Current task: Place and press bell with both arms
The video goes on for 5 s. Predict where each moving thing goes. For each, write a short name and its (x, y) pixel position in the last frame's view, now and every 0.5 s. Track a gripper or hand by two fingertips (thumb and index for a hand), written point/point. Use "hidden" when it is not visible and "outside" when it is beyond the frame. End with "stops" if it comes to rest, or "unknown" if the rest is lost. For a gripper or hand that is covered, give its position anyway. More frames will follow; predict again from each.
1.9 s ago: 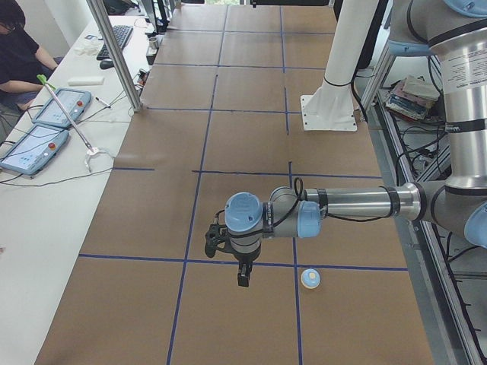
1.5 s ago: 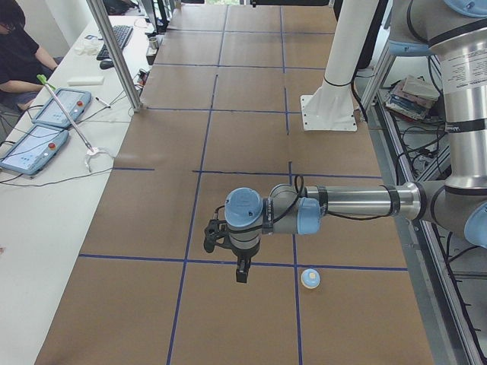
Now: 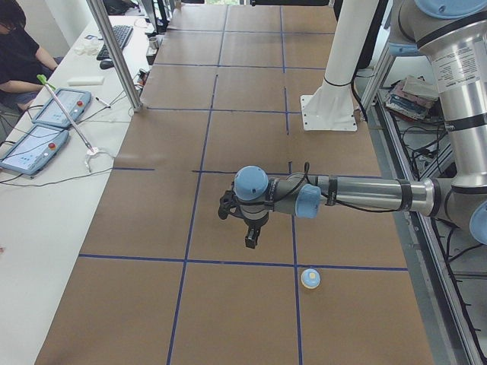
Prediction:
small blue bell: (310, 278) (310, 278) (310, 278) (310, 278) (310, 278) (310, 278) (307, 273) (290, 249) (272, 213) (254, 165) (240, 129)
right gripper: (250, 248)/(251, 245) (268, 263)/(269, 259) (285, 279)/(287, 273) (297, 284)/(302, 277) (300, 286)/(305, 277) (303, 288)/(308, 277) (303, 285)/(308, 273) (287, 260)/(292, 248) (271, 224)/(274, 213) (254, 174)/(255, 165) (242, 135)/(240, 129)

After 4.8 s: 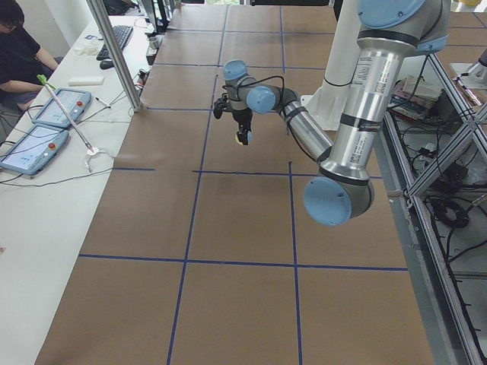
small blue bell: (243, 138) (235, 116) (228, 101) (224, 104) (219, 106) stops
right gripper: (244, 144)/(243, 138) (238, 122)/(235, 118) (232, 106)/(227, 103) (228, 109)/(223, 106) (224, 111)/(219, 108) (225, 113)/(220, 109) (223, 117)/(218, 114) (218, 126)/(215, 123) (215, 141)/(213, 137) (214, 186)/(215, 182) (214, 231)/(217, 226)
hand on the right: outside outside outside outside (28, 28)/(33, 27) (10, 11)/(6, 7) (12, 13)/(8, 9) (19, 22)/(17, 17) (24, 30)/(25, 25) (24, 32)/(24, 27) (24, 33)/(23, 29)

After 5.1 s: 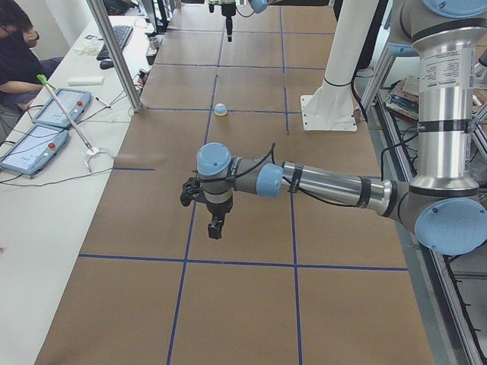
right gripper: (214, 239)/(217, 233) (216, 242)/(218, 237) (217, 243)/(219, 239) (217, 244)/(219, 240) (218, 244)/(219, 241) (218, 244)/(219, 242) (218, 244)/(219, 242) (218, 245)/(219, 243) (223, 253)/(224, 251) (228, 262)/(228, 259) (235, 267)/(235, 265)
left gripper: (229, 41)/(231, 41) (228, 67)/(230, 67) (225, 82)/(227, 82) (222, 96)/(223, 96) (220, 103)/(222, 103) (221, 105)/(222, 105) (217, 103)/(219, 103) (213, 98)/(214, 98) (209, 76)/(210, 76) (205, 54)/(206, 54) (222, 31)/(223, 31)
hand on the right: (24, 33)/(23, 30) (25, 23)/(29, 15) (24, 17)/(28, 9) (23, 12)/(26, 5) (24, 15)/(27, 8) (27, 24)/(30, 18) (27, 24)/(28, 17) (25, 20)/(24, 12) (24, 16)/(26, 8) (24, 12)/(27, 4) (16, 28)/(15, 25)

